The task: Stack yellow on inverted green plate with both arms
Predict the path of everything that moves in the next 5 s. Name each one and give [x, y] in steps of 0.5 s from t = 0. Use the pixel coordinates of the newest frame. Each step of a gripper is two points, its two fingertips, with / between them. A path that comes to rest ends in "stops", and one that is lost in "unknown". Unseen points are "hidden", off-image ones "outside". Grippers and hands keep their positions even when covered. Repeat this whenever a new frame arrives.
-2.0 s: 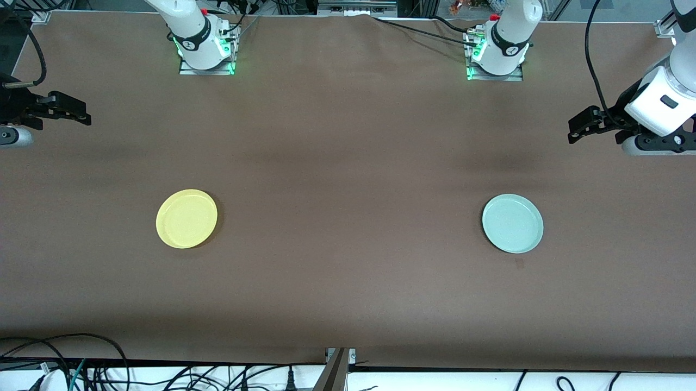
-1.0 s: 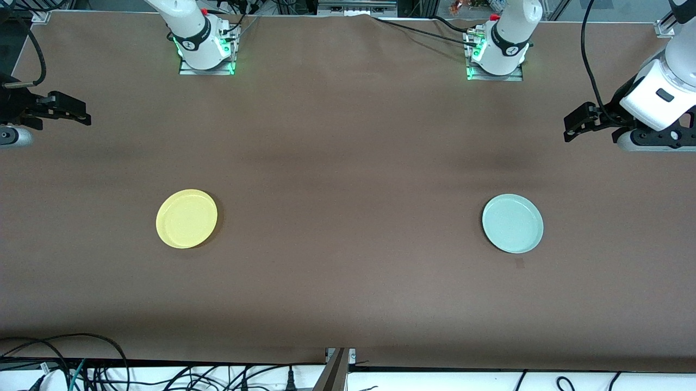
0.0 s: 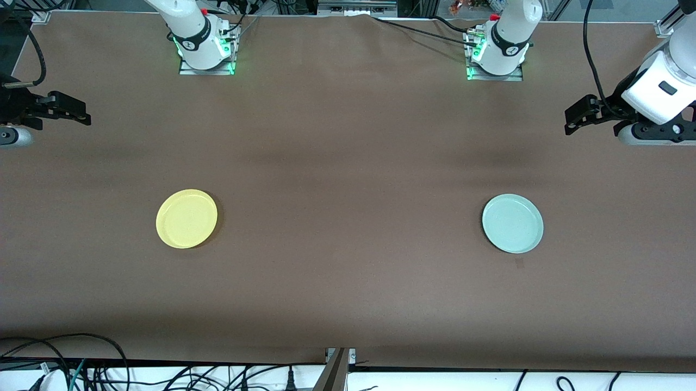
robot's left gripper: [568, 131]/[613, 131] [571, 146]/[613, 145] [558, 184]/[593, 181] [539, 204]/[570, 201] [542, 215]/[571, 213] [539, 217]/[566, 215] [538, 217]/[560, 216] [536, 217]/[553, 216] [536, 217]/[550, 216] stops

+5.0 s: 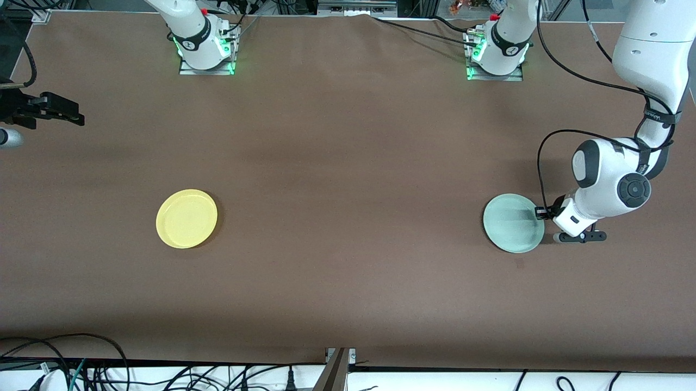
pale green plate: [513, 223] [512, 219] [510, 226] [473, 223] [435, 220] [397, 216] [390, 212] [374, 203] [367, 210] stops
robot's left gripper: [538, 216]/[545, 216] [540, 219]/[541, 219] [545, 224]/[546, 224] [511, 213]/[512, 214] [453, 204]/[454, 204] [406, 200]/[406, 200] [394, 193]/[395, 193] [369, 182]/[380, 174] [328, 182]/[353, 176] [327, 205]/[354, 196] [369, 232]/[399, 218]
robot's right gripper: [37, 124]/[81, 121] [37, 124]/[81, 121] [37, 124]/[81, 121] [37, 124]/[81, 121] [36, 124]/[80, 121] [36, 124]/[80, 121] [36, 124]/[80, 121] [35, 124]/[79, 121] [36, 126]/[80, 123] [54, 157]/[94, 155] [103, 197]/[135, 195]

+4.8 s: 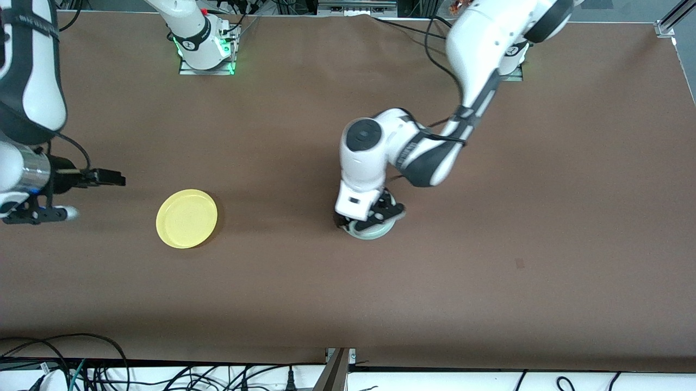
yellow plate: [186, 218] [186, 218] [186, 218] [186, 218] [185, 218] [185, 215] [214, 216] [289, 210] [360, 201] [365, 201] [367, 201]
robot's left gripper: [347, 226]/[376, 214] [413, 235]/[445, 220] [497, 203]/[535, 197] [560, 156]/[604, 156] [617, 149]/[660, 149] [594, 143]/[634, 142] [594, 144]/[635, 143] [603, 149]/[646, 147] [587, 150]/[631, 151] stops
robot's right gripper: [87, 183]/[122, 181] [117, 211]/[147, 211] [135, 218]/[162, 219] [147, 213]/[172, 214] [154, 209]/[171, 208] [160, 210]/[161, 210] [174, 222]/[175, 222] [268, 208]/[269, 208] [334, 195]/[334, 196] [339, 195]/[340, 195] [338, 195]/[342, 196]

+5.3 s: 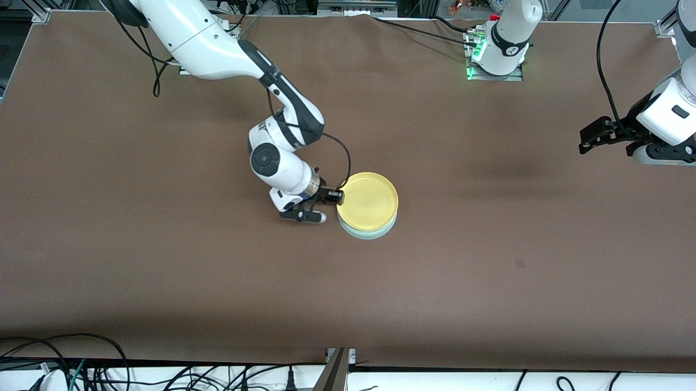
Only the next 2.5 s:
robot's right gripper: [326, 201]/[340, 203] [229, 212]/[260, 214] [106, 198]/[145, 196] [43, 132]/[91, 130] [37, 129]/[83, 128] [31, 131]/[77, 131]

